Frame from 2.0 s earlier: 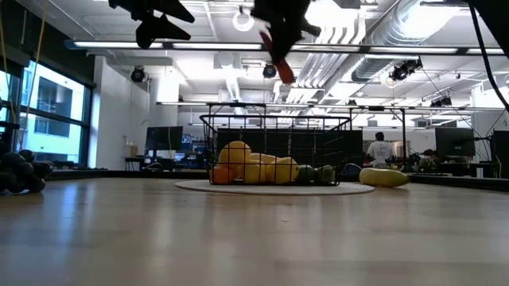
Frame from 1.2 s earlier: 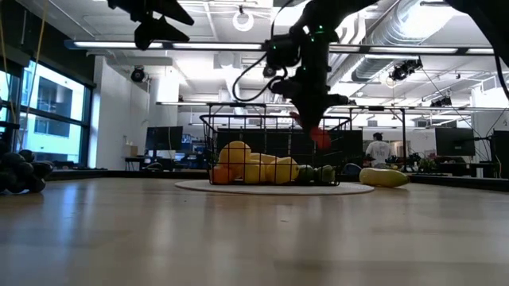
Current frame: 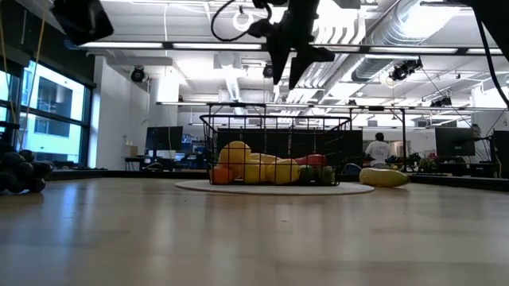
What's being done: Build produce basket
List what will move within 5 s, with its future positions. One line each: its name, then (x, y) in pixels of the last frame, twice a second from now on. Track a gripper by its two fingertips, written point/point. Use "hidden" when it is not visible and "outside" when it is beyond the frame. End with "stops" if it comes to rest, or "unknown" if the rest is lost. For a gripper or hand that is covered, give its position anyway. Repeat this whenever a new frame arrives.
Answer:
orange round fruit: hidden hidden hidden hidden hidden hidden hidden (163, 63) (209, 72) (221, 106) (219, 143)
robot's left gripper: (95, 35)/(76, 4) (27, 15)/outside outside outside outside outside outside (184, 70)/(181, 64) (213, 77)/(215, 75) (223, 110)/(226, 109) (218, 120)/(227, 118)
robot's right gripper: (278, 86)/(289, 90) (273, 76)/(285, 80) (272, 72)/(284, 77) (275, 73)/(286, 77) (277, 74)/(288, 77) (279, 74)/(289, 78) (286, 51)/(296, 55) (290, 40)/(302, 44) (291, 41)/(303, 44) (298, 53)/(307, 54) (305, 62)/(312, 61)

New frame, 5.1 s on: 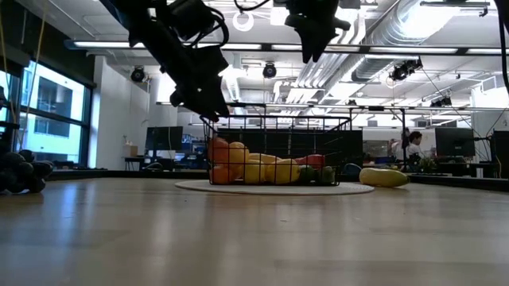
dark grape bunch: (20, 171) (20, 171) (20, 171) (20, 171) (20, 171) (18, 171) (18, 170) (26, 166) (76, 131) (136, 87) (182, 52)
robot's left gripper: (218, 120)/(227, 117) (208, 98)/(219, 92) (159, 91)/(174, 80) (73, 110)/(93, 103) outside/(24, 142) outside outside outside (71, 157)/(71, 157) (165, 96)/(165, 96) (202, 58)/(202, 58)
robot's right gripper: (306, 63)/(313, 62) (309, 65)/(315, 64) (306, 66)/(313, 66) (304, 61)/(312, 62) (300, 50)/(309, 52) (300, 40)/(309, 44) (309, 33)/(318, 37) (315, 33)/(325, 36) (316, 37)/(326, 39) (310, 34)/(320, 36) (319, 43)/(327, 44)

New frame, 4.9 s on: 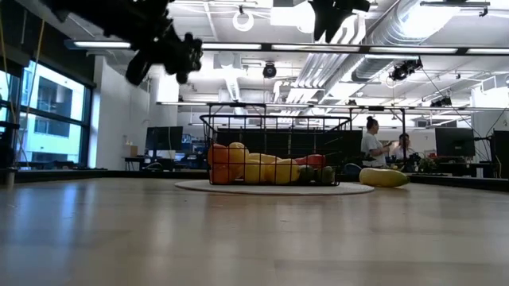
dark grape bunch: (178, 56) (205, 68) (230, 94) (235, 125) (238, 148) stops
robot's left gripper: (198, 66)/(198, 66) (217, 67)/(217, 67) (241, 98)/(241, 98) (240, 123)/(245, 121) (233, 124)/(242, 120) (242, 96)/(249, 91) (235, 70)/(241, 68) (215, 81)/(221, 79) stops
robot's right gripper: (317, 41)/(326, 42) (325, 52)/(332, 51) (331, 59)/(338, 59) (333, 61)/(340, 61) (336, 61)/(344, 61) (341, 62)/(350, 62) (343, 63)/(357, 63) (352, 74)/(367, 72) (368, 124)/(384, 122) (368, 157)/(386, 158) (376, 182)/(394, 183)

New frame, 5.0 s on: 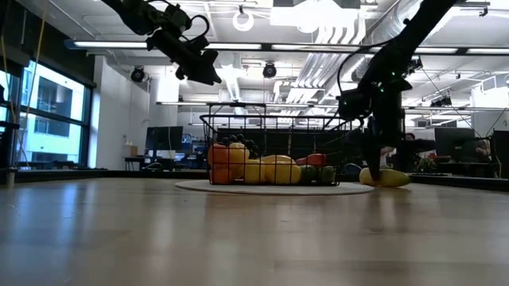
yellow banana: (384, 177) (380, 153) (376, 129) (349, 93) (323, 67) (310, 95) (308, 128) (306, 146) (304, 149) stops
robot's left gripper: (212, 81)/(219, 79) (218, 78)/(225, 75) (227, 68)/(235, 63) (236, 53)/(243, 45) (221, 24)/(227, 13) (210, 18)/(217, 8) (208, 21)/(215, 12) (208, 22)/(215, 12) (206, 17)/(211, 5) (206, 18)/(207, 0) (158, 25)/(151, 5)
robot's right gripper: (376, 182)/(394, 183) (382, 181)/(389, 182) (370, 138)/(376, 140) (344, 99)/(349, 103) (316, 66)/(319, 69) (299, 102)/(303, 105) (305, 133)/(310, 136) (300, 126)/(311, 133) (290, 103)/(300, 111) (266, 72)/(274, 82) (257, 54)/(265, 67)

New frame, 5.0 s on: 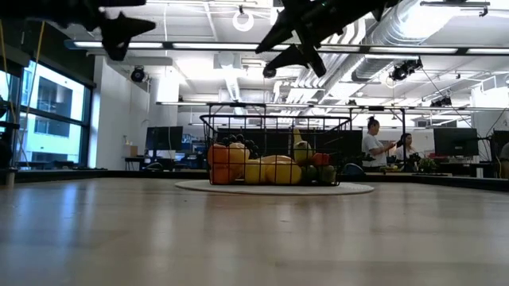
robot's left gripper: (158, 25)/(151, 5) (133, 50)/(122, 32) (135, 71)/(124, 55) (137, 74)/(128, 59) stops
robot's right gripper: (257, 54)/(265, 67) (252, 16)/(259, 32) outside outside/(381, 16) (401, 40)/(395, 53) (395, 70)/(390, 82) (397, 82)/(393, 96) stops

